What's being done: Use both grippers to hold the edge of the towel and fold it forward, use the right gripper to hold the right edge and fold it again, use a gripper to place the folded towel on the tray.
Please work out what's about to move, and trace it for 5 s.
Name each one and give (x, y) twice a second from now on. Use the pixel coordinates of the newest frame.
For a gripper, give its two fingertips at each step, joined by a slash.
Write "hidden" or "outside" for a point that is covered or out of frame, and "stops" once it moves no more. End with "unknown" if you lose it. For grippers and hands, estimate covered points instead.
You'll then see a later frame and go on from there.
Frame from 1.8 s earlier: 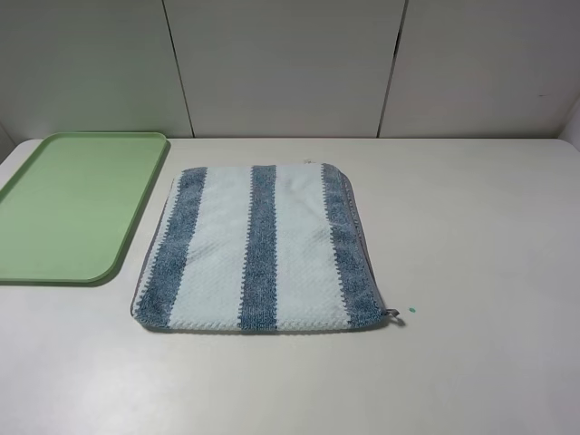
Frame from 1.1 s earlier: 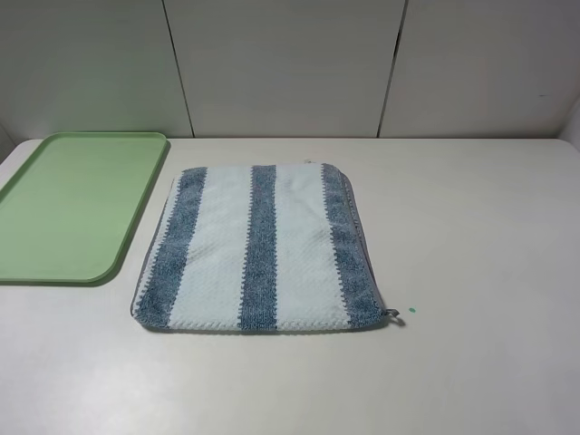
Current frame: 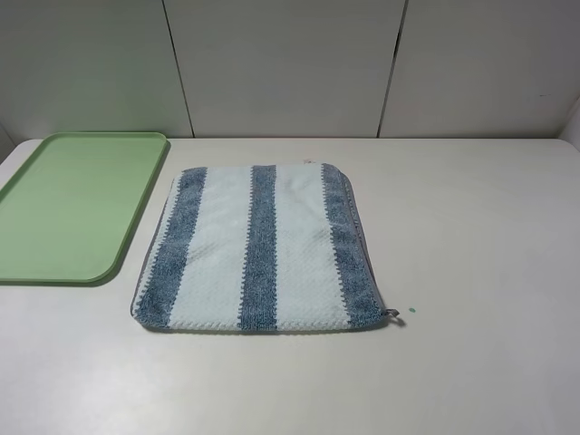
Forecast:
left gripper: outside outside outside outside outside outside outside (105, 312)/(121, 223) (130, 310)/(148, 230) (135, 324)/(155, 246) (144, 335)/(165, 263)
right gripper: outside outside outside (516, 264)/(578, 186) (491, 299)/(536, 209) (472, 319)/(504, 234) (437, 325)/(455, 242) (402, 331)/(406, 249) (380, 333)/(379, 253) (370, 333)/(368, 253) (361, 339)/(356, 262)

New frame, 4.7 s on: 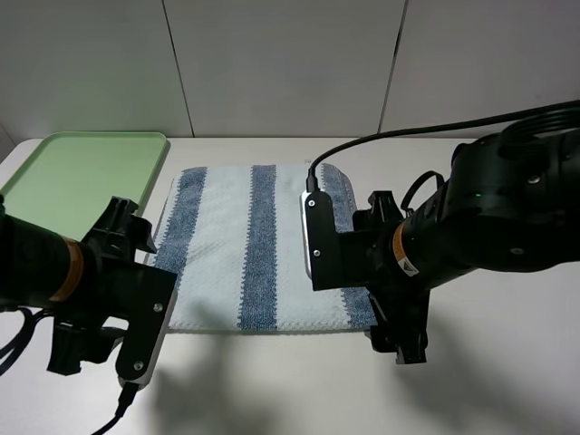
left gripper: (137, 331)/(157, 253) (149, 339)/(172, 271) (140, 328)/(159, 262) (142, 333)/(163, 269) (143, 337)/(166, 277) (143, 340)/(168, 281) (143, 340)/(168, 281) (143, 340)/(168, 281) (144, 339)/(167, 282) (145, 335)/(166, 286) (147, 332)/(164, 289)
right gripper: (366, 333)/(364, 254) (357, 344)/(349, 268) (348, 353)/(339, 279) (348, 356)/(337, 283) (348, 358)/(335, 287) (349, 357)/(334, 287) (355, 343)/(341, 276) (362, 334)/(352, 272) (361, 339)/(352, 278) (359, 337)/(350, 281) (357, 336)/(348, 285)

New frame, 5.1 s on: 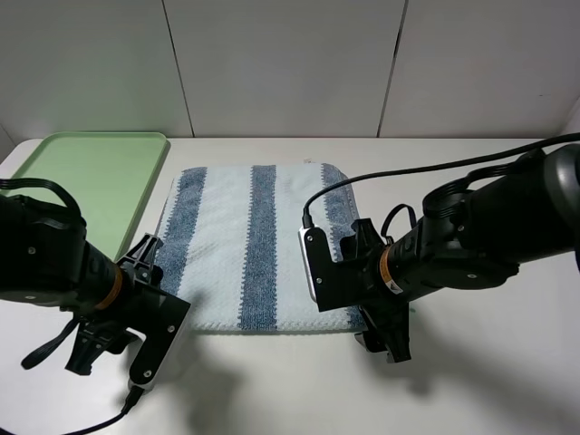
blue and white striped towel: (260, 250) (260, 251) (260, 252) (260, 252) (260, 244) (260, 234) (269, 237) (279, 244) (287, 253) (284, 260) (283, 259)
left gripper: (147, 332)/(164, 290) (151, 323)/(162, 296) (155, 315)/(160, 303) (156, 310)/(159, 304) (148, 297)/(150, 290) (138, 278)/(140, 271) (140, 277)/(142, 270) (145, 261)/(146, 254) (136, 256)/(138, 248) (116, 257)/(118, 250) (115, 249)/(117, 242)
right gripper: (356, 336)/(348, 285) (358, 326)/(353, 294) (360, 317)/(357, 303) (361, 312)/(359, 306) (368, 297)/(366, 290) (374, 273)/(373, 267) (397, 265)/(396, 257) (419, 255)/(419, 248) (437, 268)/(437, 260) (433, 264)/(433, 256) (431, 259)/(431, 250)

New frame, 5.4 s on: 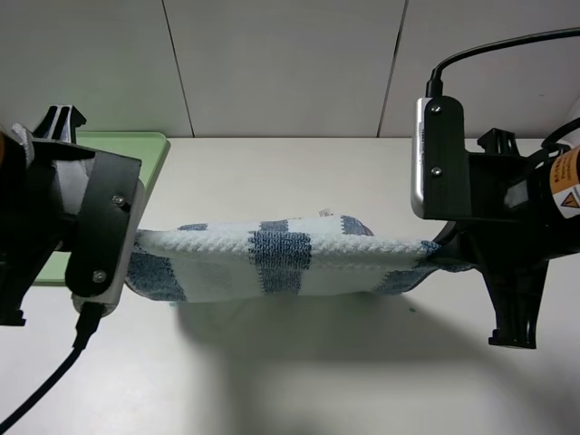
blue and white striped towel: (283, 258) (283, 256) (271, 264) (269, 272) (268, 274) (267, 275) (264, 273) stops
left gripper: (115, 244)/(117, 237) (121, 230)/(123, 223) (127, 235)/(129, 227) (134, 238)/(137, 231) (142, 240)/(145, 234) (150, 242)/(153, 236) (153, 239)/(155, 233) (155, 238)/(156, 231) (154, 243)/(157, 225) (152, 252)/(158, 215) (150, 262)/(159, 205)
right gripper: (430, 255)/(430, 247) (427, 247)/(427, 239) (401, 244)/(401, 237) (392, 246)/(392, 239) (386, 246)/(385, 238) (380, 245)/(379, 237) (371, 244)/(370, 237) (367, 243)/(366, 235) (370, 250)/(367, 231) (375, 264)/(368, 223) (380, 278)/(370, 216)

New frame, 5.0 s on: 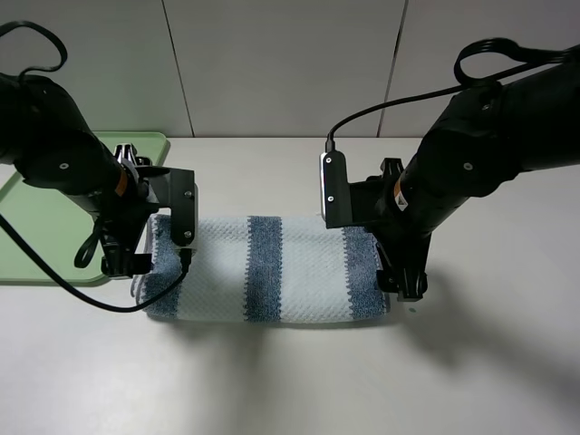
left gripper: (150, 262)/(159, 205) (150, 261)/(157, 203) (147, 229)/(130, 168) (123, 222)/(91, 156) (85, 234)/(53, 168) (32, 209)/(9, 153) outside outside outside outside outside
right gripper: (380, 278)/(370, 216) (382, 281)/(375, 217) (382, 270)/(385, 210) (385, 274)/(391, 213) (383, 273)/(392, 213) (379, 271)/(392, 212) (377, 272)/(393, 214) (375, 273)/(394, 216) (373, 275)/(395, 217) (360, 265)/(402, 222) (346, 255)/(409, 227)

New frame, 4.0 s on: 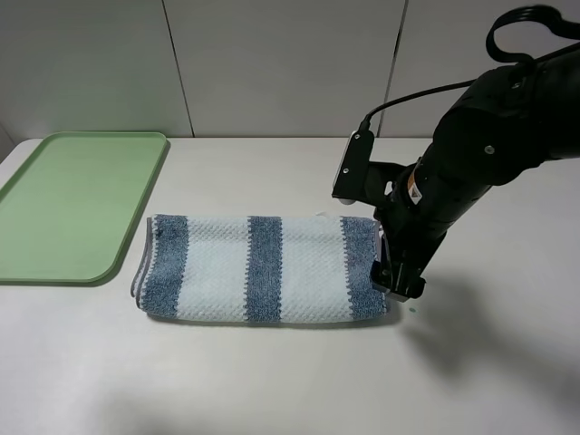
blue and white striped towel: (262, 269) (262, 269) (262, 269) (262, 269) (262, 269) (262, 269) (264, 269) (273, 269) (279, 271) (291, 271) (309, 267)
right gripper: (373, 275)/(395, 217) (360, 265)/(402, 222) (346, 255)/(409, 227) (342, 253)/(416, 235) (342, 269)/(410, 256) (338, 277)/(401, 268) (340, 275)/(389, 268) (354, 275)/(367, 271) (361, 276)/(373, 272) (375, 271)/(386, 268) (392, 254)/(403, 250)

